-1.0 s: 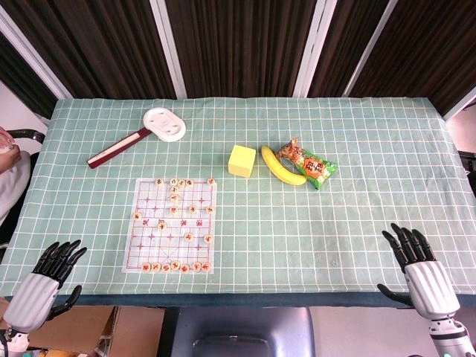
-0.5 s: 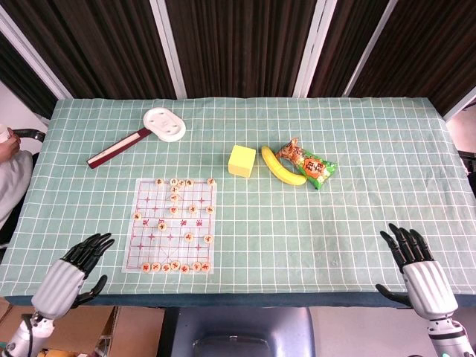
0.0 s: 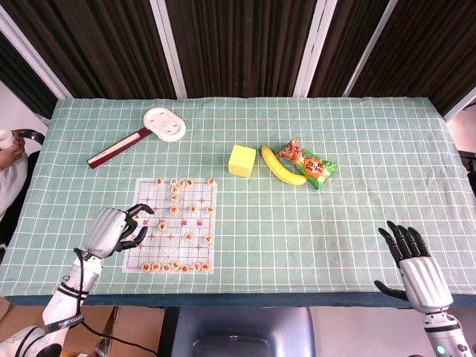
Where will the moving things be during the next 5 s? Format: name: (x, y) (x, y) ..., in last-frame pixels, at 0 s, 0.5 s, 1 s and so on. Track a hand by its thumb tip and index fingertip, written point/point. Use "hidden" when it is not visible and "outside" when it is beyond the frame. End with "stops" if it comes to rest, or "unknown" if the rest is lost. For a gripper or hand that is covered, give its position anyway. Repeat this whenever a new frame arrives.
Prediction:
left hand: (146, 228)/(153, 213) (167, 206)/(173, 191) (174, 204)/(181, 185) (172, 201)/(181, 184) (175, 202)/(184, 188) (174, 201)/(183, 187) (172, 202)/(180, 189) (171, 203)/(178, 191) stops

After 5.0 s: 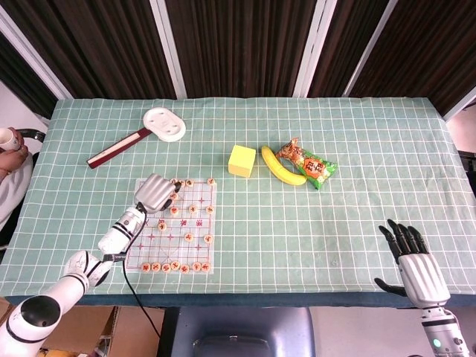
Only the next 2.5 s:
round wooden Chinese chess piece: (173, 196) (156, 206) stops
left hand: (170, 201)/(176, 192) (154, 211)/(160, 202) (154, 214)/(158, 204) (155, 212)/(159, 202) (154, 212)/(160, 201) (154, 211)/(161, 199)

